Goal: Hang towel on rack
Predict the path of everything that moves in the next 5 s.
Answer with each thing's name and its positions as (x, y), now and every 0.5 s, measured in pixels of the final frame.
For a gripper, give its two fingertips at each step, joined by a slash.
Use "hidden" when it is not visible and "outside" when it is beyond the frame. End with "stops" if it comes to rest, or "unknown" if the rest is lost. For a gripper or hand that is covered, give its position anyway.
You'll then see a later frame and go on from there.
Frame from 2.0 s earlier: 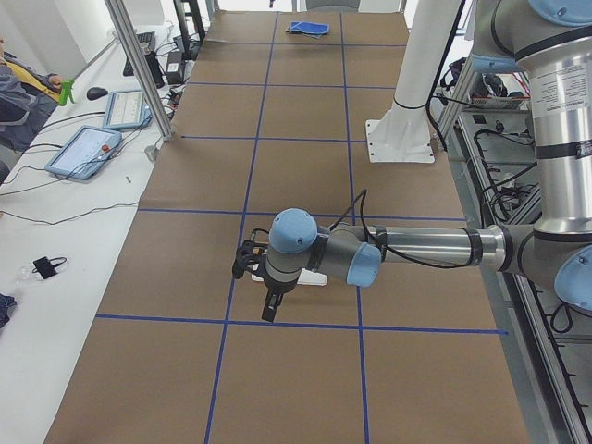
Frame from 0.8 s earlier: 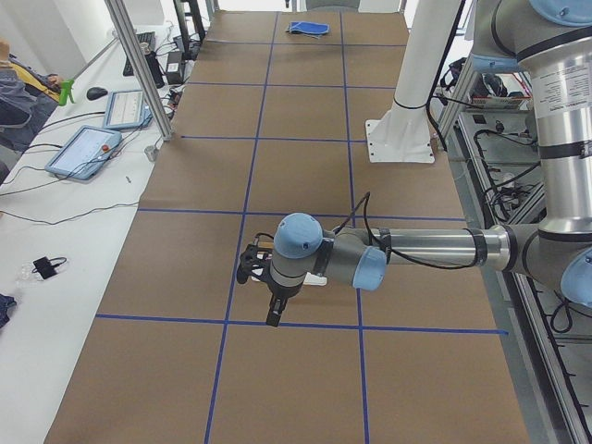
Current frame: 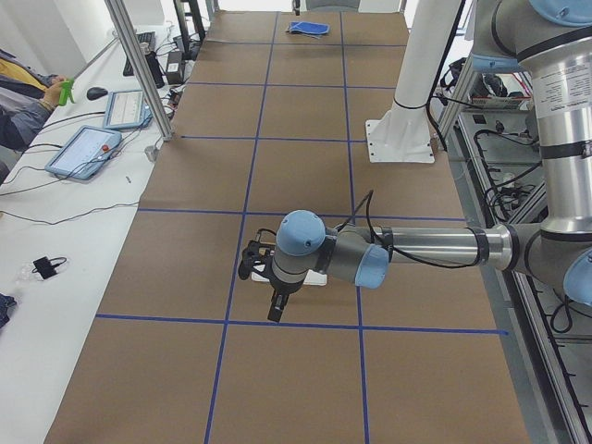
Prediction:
robot's right gripper: (299, 16)/(297, 11) (298, 21)/(296, 15) (289, 16)/(288, 10) (290, 16)/(291, 11) (293, 21)/(294, 15) (294, 24)/(294, 18) (295, 25)/(295, 20) (295, 26)/(295, 21) (296, 26)/(296, 23) (295, 25)/(295, 24) (289, 22)/(289, 22)

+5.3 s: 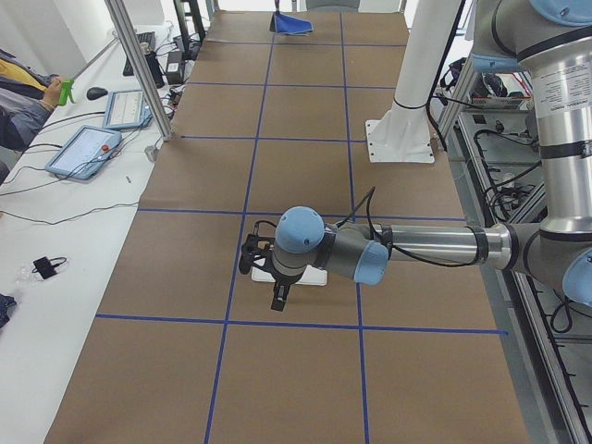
blue towel: (290, 25) (268, 21) (259, 23) (261, 36) (266, 52) (271, 62) (276, 66) (280, 70) (283, 75) (286, 80) (289, 84)
robot's left gripper: (277, 301)/(284, 269) (265, 273)/(269, 240) (241, 224)/(244, 192) (234, 175)/(226, 147) (239, 162)/(232, 136) (251, 128)/(237, 105) (263, 109)/(246, 89) (271, 93)/(250, 79) (278, 84)/(255, 75) (282, 81)/(260, 72) (285, 79)/(263, 70)
robot's right gripper: (278, 15)/(278, 15) (264, 3)/(264, 3) (253, 5)/(253, 5) (253, 17)/(253, 17) (261, 30)/(261, 30) (268, 39)/(267, 39) (271, 41)/(271, 41) (275, 46)/(275, 46) (280, 53)/(280, 53) (285, 58)/(285, 58) (288, 60)/(287, 60)

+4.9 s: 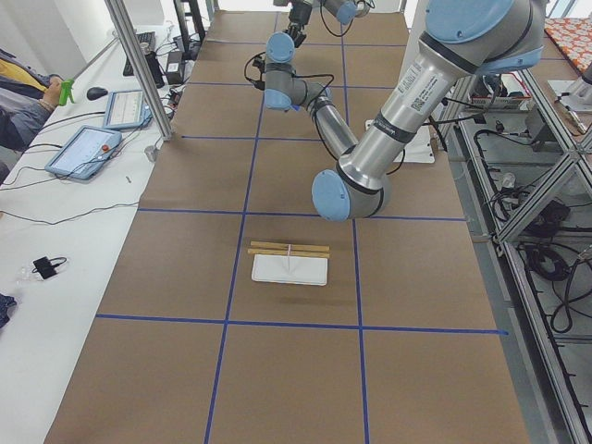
blue towel: (289, 84) (290, 84) hidden hidden hidden hidden hidden hidden (280, 108) (273, 127) (274, 147)
robot's left gripper: (284, 79)/(262, 70) (287, 78)/(265, 69) (289, 79)/(267, 71) (290, 80)/(268, 71) (291, 80)/(269, 71) (291, 81)/(274, 74) (284, 77)/(282, 76) (284, 79)/(284, 78) (278, 82)/(278, 82) (276, 98)/(276, 97) (276, 128)/(276, 127)
robot's right gripper: (287, 60)/(287, 60) (288, 61)/(288, 61) (291, 62)/(291, 62) (293, 61)/(293, 61) (293, 62)/(293, 62) (294, 63)/(293, 63) (294, 63)/(293, 63) (292, 61)/(292, 61) (294, 50)/(286, 47) (290, 36)/(283, 30) (286, 27)/(282, 19)

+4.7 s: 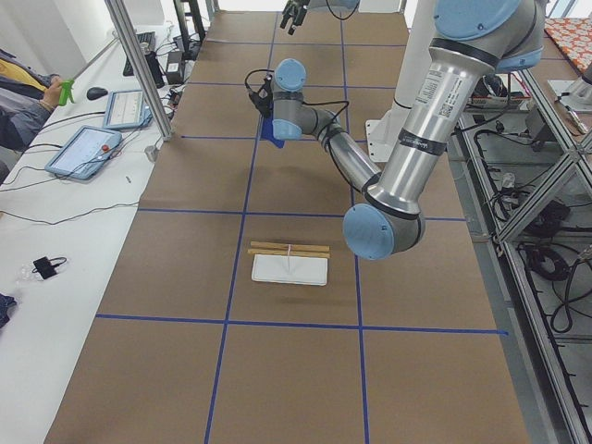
blue towel: (273, 128) (275, 165) (277, 203) (285, 221) (297, 220) (296, 229) (292, 237) (289, 244) (288, 249) stops
robot's left gripper: (277, 111)/(276, 110) (278, 149)/(278, 148) (283, 185)/(283, 184) (296, 205)/(296, 204) (295, 212)/(295, 211) (291, 225)/(291, 224) (287, 241)/(287, 240) (286, 249)/(285, 248) (288, 260)/(285, 251) (292, 269)/(286, 253) (288, 273)/(281, 254)
robot's right gripper: (288, 32)/(283, 25) (285, 21)/(281, 12) (285, 18)/(280, 9) stops

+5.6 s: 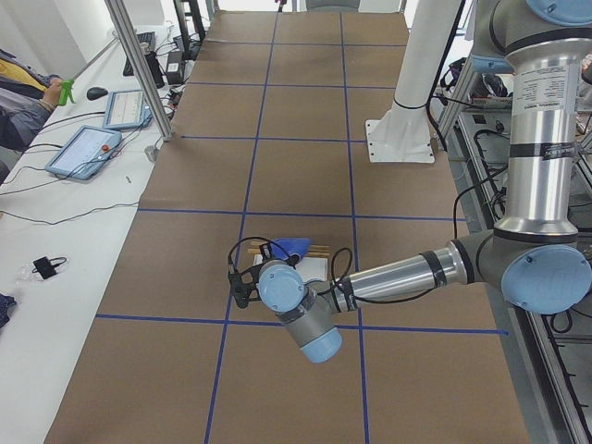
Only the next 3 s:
robot's left gripper: (271, 280)/(264, 257) (262, 304)/(255, 272) (245, 325)/(245, 291) (237, 355)/(246, 321) (246, 360)/(254, 327) (265, 327)/(269, 294) (274, 318)/(278, 286)

